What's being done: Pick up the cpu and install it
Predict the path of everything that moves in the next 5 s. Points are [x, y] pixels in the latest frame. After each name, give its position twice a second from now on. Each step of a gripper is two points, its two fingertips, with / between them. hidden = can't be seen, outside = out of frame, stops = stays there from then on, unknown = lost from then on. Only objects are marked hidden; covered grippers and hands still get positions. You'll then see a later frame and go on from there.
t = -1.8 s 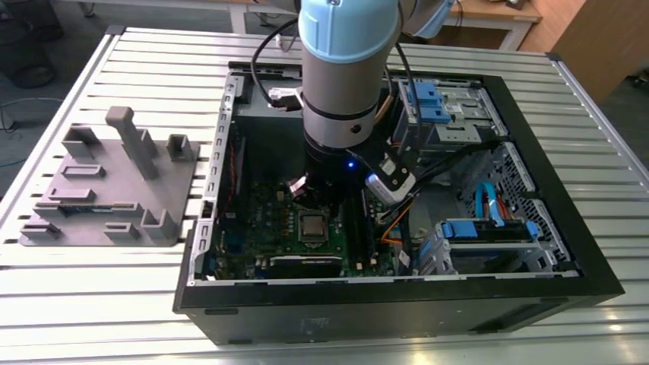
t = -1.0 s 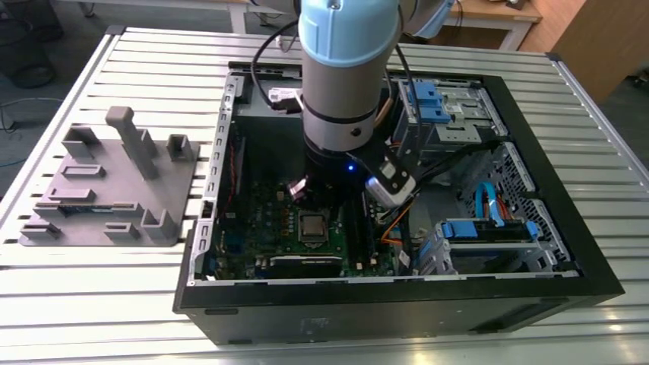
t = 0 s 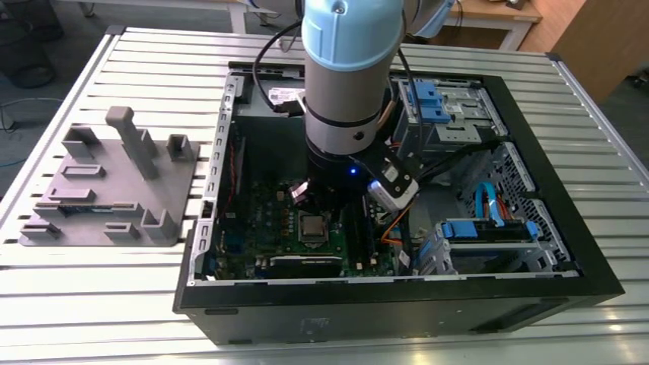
gripper: [335, 226]/[334, 226] [335, 226]/[335, 226] [335, 226]/[335, 226] [335, 226]/[335, 226] [335, 226]/[335, 226] [336, 228]/[335, 228] [336, 229]/[335, 229] [336, 232]/[335, 232] [336, 234]/[335, 234] [336, 237]/[335, 237] [336, 240]/[335, 240]

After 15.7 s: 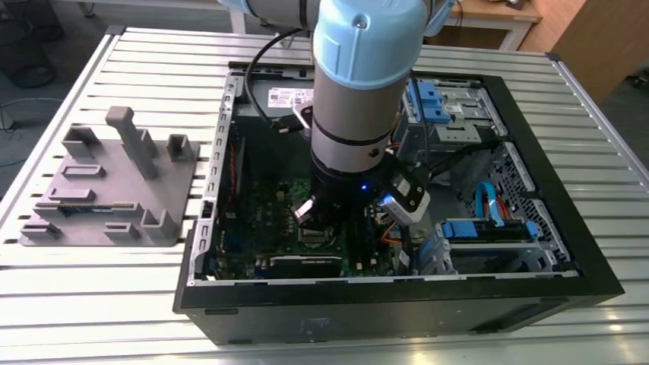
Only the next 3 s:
gripper: [335, 239]/[335, 239] [334, 239]/[333, 239] [326, 238]/[326, 238] [321, 237]/[321, 237] [322, 234]/[321, 234] [322, 229]/[321, 229] [322, 226]/[322, 226]

